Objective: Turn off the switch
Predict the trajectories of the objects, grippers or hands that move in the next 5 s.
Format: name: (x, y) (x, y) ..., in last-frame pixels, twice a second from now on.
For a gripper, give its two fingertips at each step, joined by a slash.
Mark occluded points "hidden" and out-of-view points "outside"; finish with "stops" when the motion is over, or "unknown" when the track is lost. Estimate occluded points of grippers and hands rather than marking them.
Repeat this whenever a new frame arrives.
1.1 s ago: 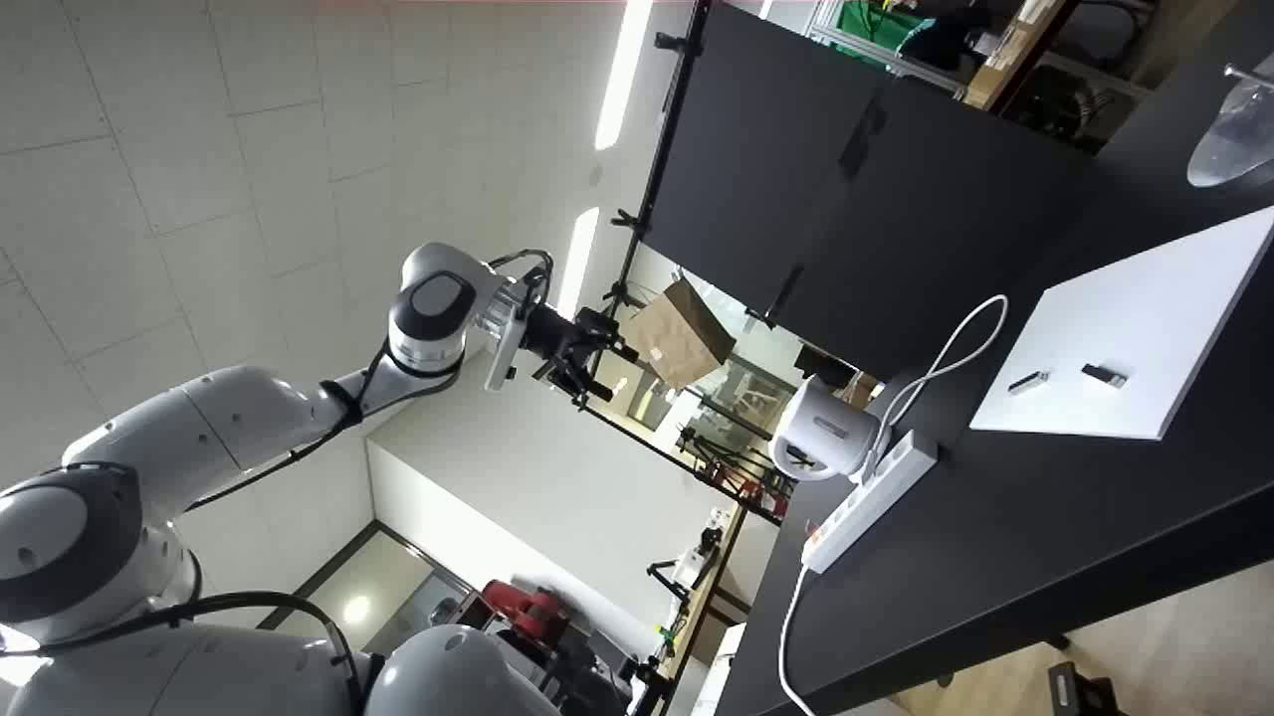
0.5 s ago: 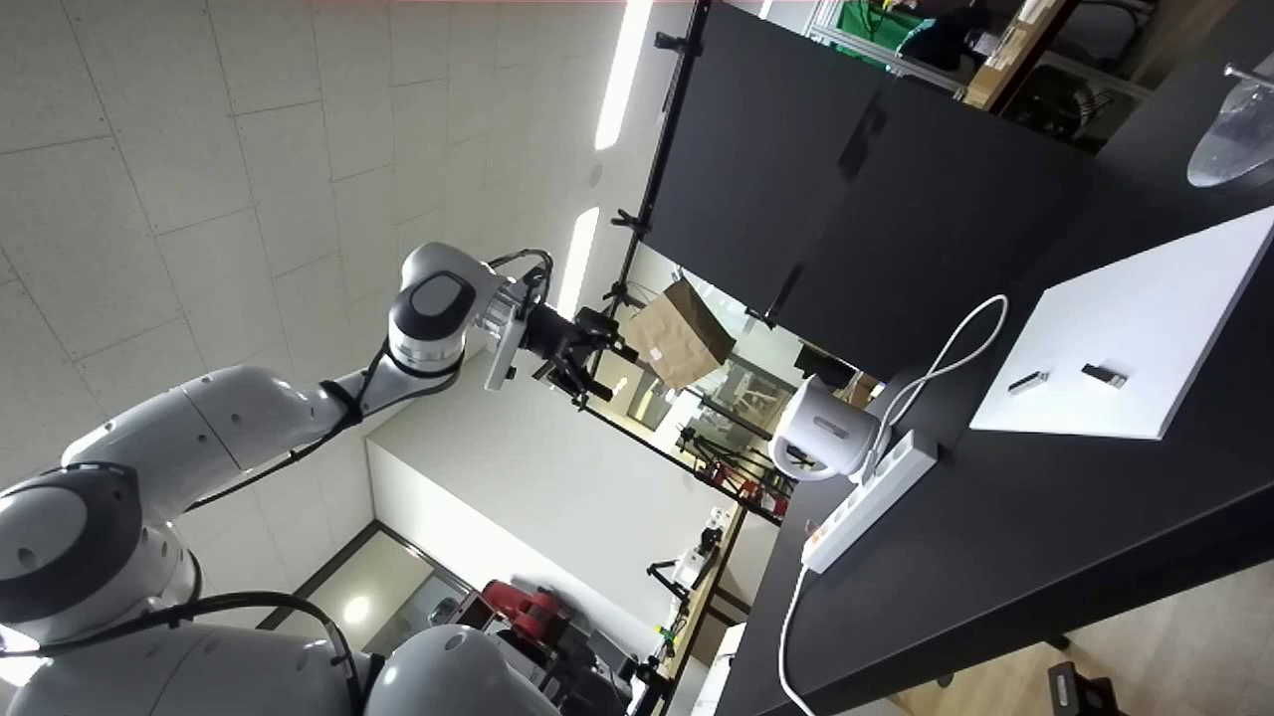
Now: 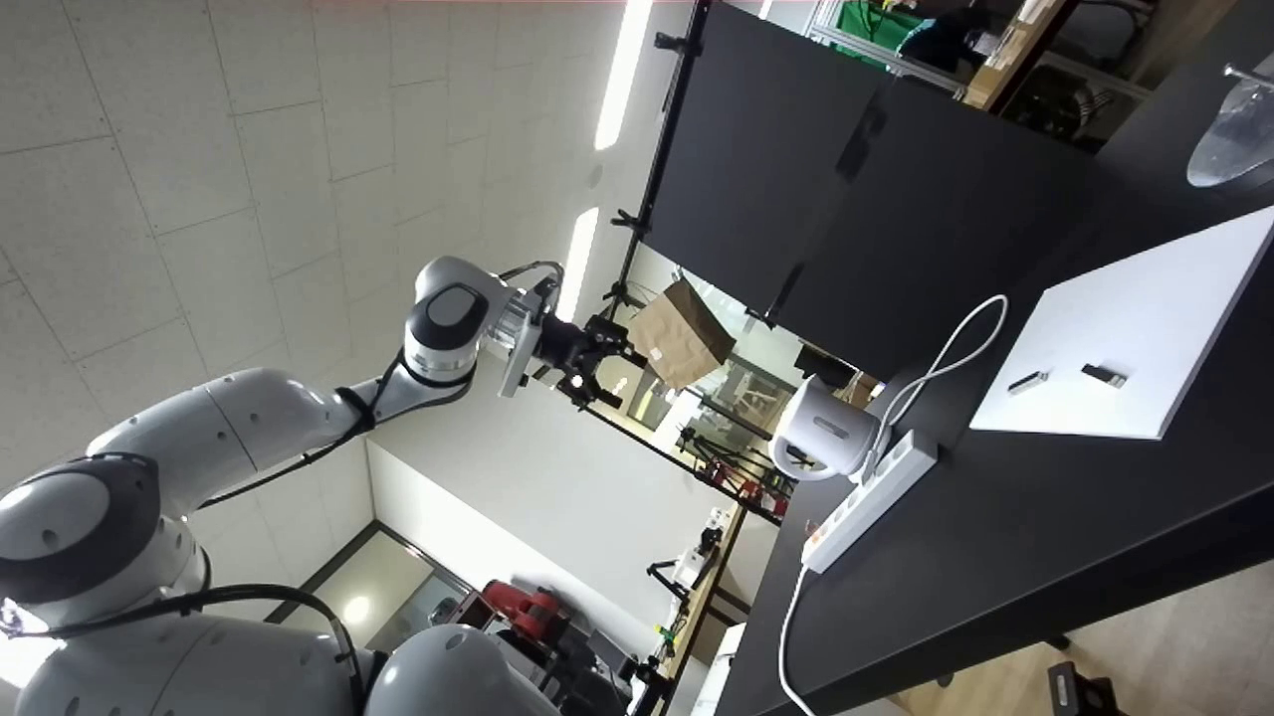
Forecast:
gripper: (644, 365)/(621, 403) (676, 409)/(653, 450) (690, 446)/(668, 487) (690, 443)/(668, 485) (695, 438)/(674, 480) (724, 454)/(713, 477) (736, 495)/(735, 496) (743, 508)/(743, 508) (763, 511)/(763, 511) (788, 523)/(787, 523) (801, 537)/(800, 537)

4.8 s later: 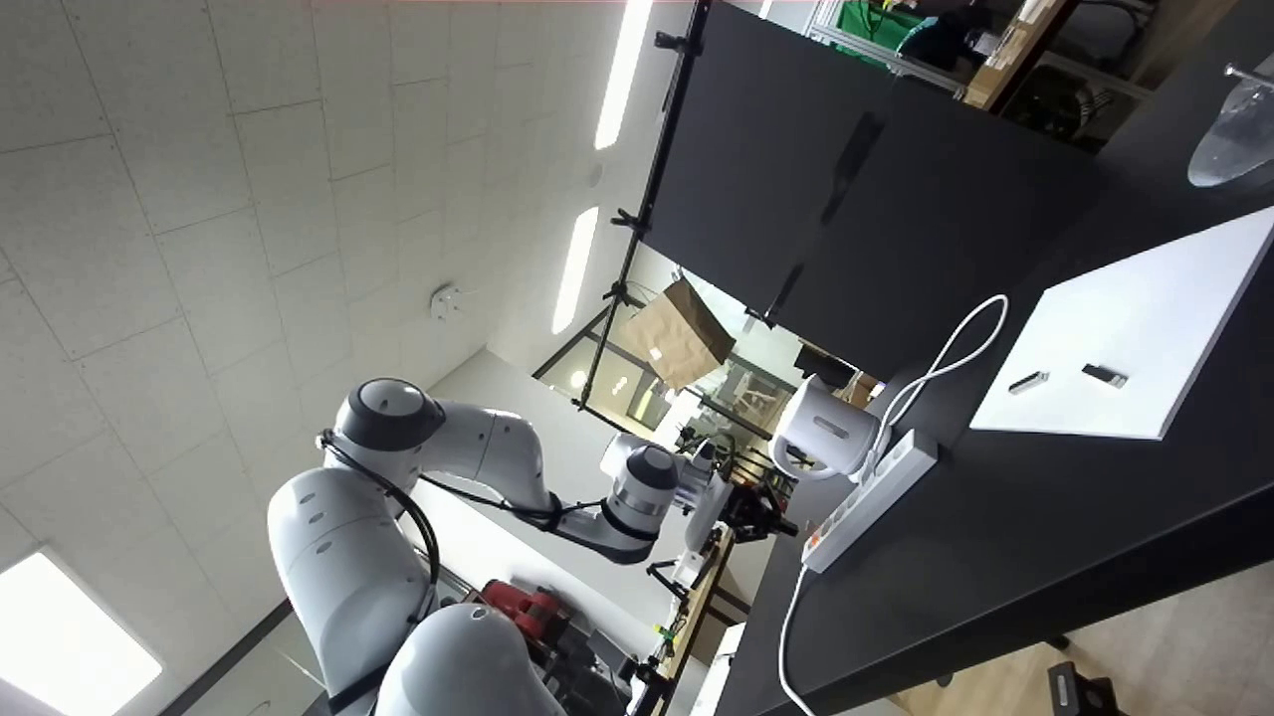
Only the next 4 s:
gripper: (797, 530)/(797, 531) (804, 540)/(804, 541) (811, 538)/(811, 538) (817, 538)/(817, 538) (816, 544)/(816, 544) (820, 542)/(820, 543) (794, 525)/(794, 526) (734, 483)/(727, 493) (715, 463)/(696, 493)

